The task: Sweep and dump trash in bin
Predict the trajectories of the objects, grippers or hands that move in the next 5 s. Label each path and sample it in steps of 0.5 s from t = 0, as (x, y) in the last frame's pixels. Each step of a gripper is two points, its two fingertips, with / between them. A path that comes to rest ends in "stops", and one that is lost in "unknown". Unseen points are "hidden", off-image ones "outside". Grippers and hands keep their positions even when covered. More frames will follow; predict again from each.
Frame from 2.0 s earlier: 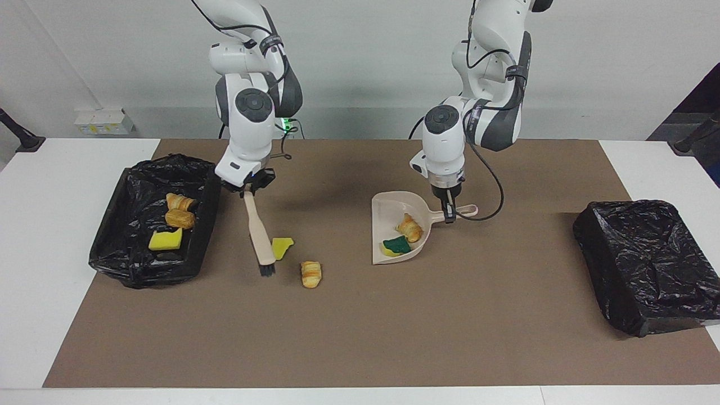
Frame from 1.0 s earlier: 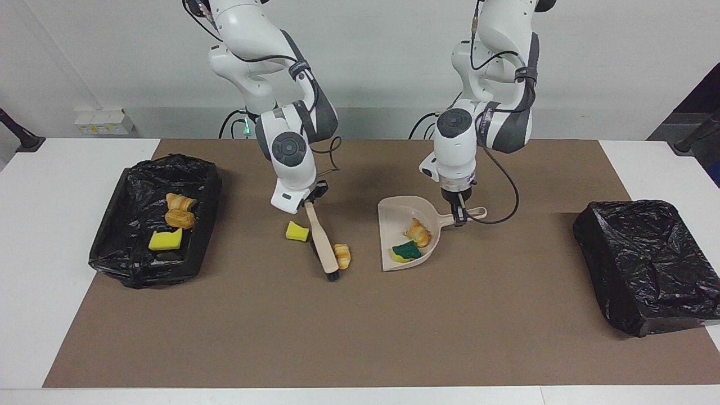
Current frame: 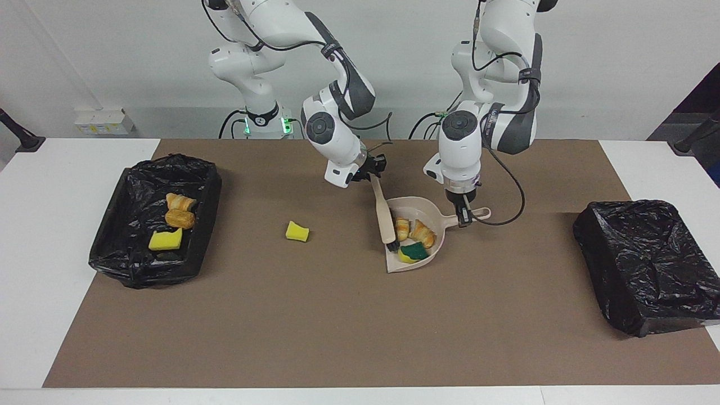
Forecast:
beige hand brush: (382, 210) (336, 207) (258, 220) (284, 220) (327, 212) (358, 204) (376, 198) (360, 190) (308, 187) (281, 188) (327, 178)
beige dustpan: (416, 232) (417, 232) (420, 233) (409, 230) (407, 230) (412, 231) (423, 235) (430, 240) (464, 239) (560, 231) (659, 230)
yellow sponge piece: (297, 232) (297, 232) (297, 232) (305, 230) (343, 223) (375, 217) (396, 216) (403, 220) (434, 217) (519, 210) (609, 208)
small striped bread roll: (402, 230) (401, 228) (404, 229) (394, 228) (392, 227) (396, 228) (408, 231) (415, 236) (448, 235) (540, 227) (636, 225)
golden croissant: (423, 234) (425, 234) (428, 235) (416, 232) (414, 232) (418, 233) (430, 238) (436, 242) (472, 242) (567, 234) (667, 231)
green and yellow sponge: (413, 253) (411, 253) (414, 254) (404, 252) (401, 251) (406, 252) (415, 256) (424, 261) (461, 262) (564, 255) (671, 252)
robot's left gripper: (461, 218)/(463, 227) (462, 218)/(464, 227) (466, 219)/(468, 228) (456, 216)/(458, 225) (452, 216)/(455, 224) (456, 217)/(458, 225) (467, 222)/(469, 231) (476, 226)/(479, 235) (513, 225)/(518, 235) (606, 212)/(615, 221) (705, 200)/(718, 209)
robot's right gripper: (371, 180)/(378, 177) (325, 170)/(333, 169) (249, 182)/(258, 182) (271, 185)/(279, 185) (329, 181)/(337, 180) (359, 173)/(367, 172) (378, 167)/(385, 166) (351, 158)/(359, 156) (305, 149)/(314, 149) (277, 148)/(286, 148) (324, 140)/(332, 140)

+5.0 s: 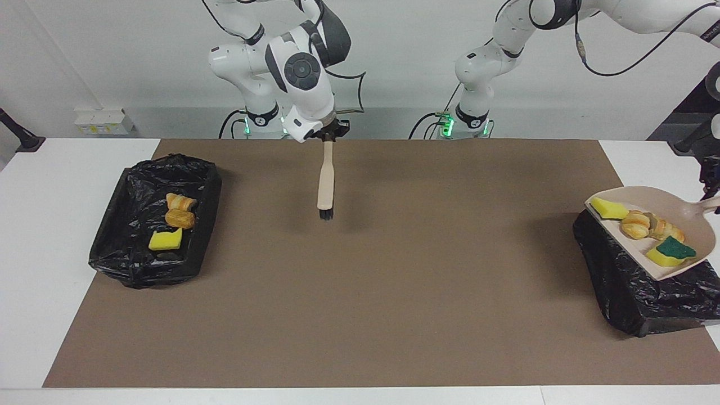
beige hand brush: (326, 178) (361, 182) (371, 182) stops
beige dustpan: (658, 230) (685, 244) (689, 247) (695, 239) (654, 236) (532, 258) (451, 274) (407, 282) (386, 286) (388, 297) (390, 300)
yellow sponge piece: (609, 208) (639, 224) (624, 234) (618, 232) stops
small striped bread roll: (636, 225) (667, 239) (654, 245) (628, 254) stops
golden croissant: (666, 231) (699, 244) (688, 251) (655, 269) stops
green and yellow sponge: (671, 252) (696, 267) (683, 275) (651, 292) stops
robot's left gripper: (703, 200)/(716, 209) outside outside outside outside (579, 242)/(583, 254) (489, 239)/(497, 248) (427, 234)/(438, 240) (390, 235)/(401, 237) (379, 249)/(390, 249) (382, 252)/(401, 252)
robot's right gripper: (323, 140)/(332, 140) (359, 149)/(367, 149) (366, 150)/(374, 150) (366, 153)/(373, 153) (357, 154)/(381, 154) (320, 167)/(351, 164) (241, 181)/(278, 184) (203, 154)/(244, 161) (154, 122)/(196, 131) (140, 126)/(180, 132) (153, 136)/(192, 140)

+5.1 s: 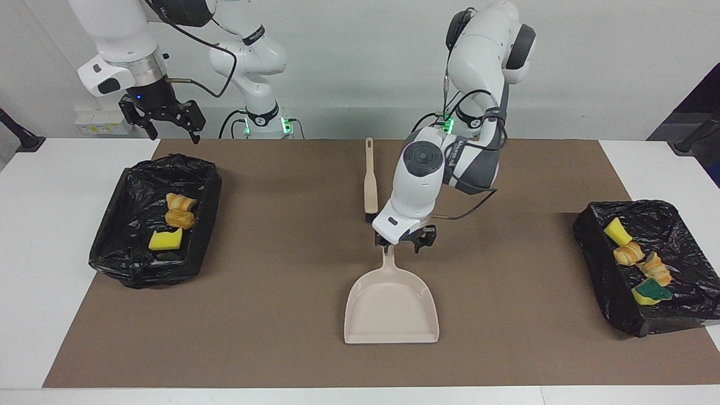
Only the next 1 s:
robot's left gripper: (389, 251)/(415, 251) (463, 207)/(499, 209) (517, 178)/(555, 183)

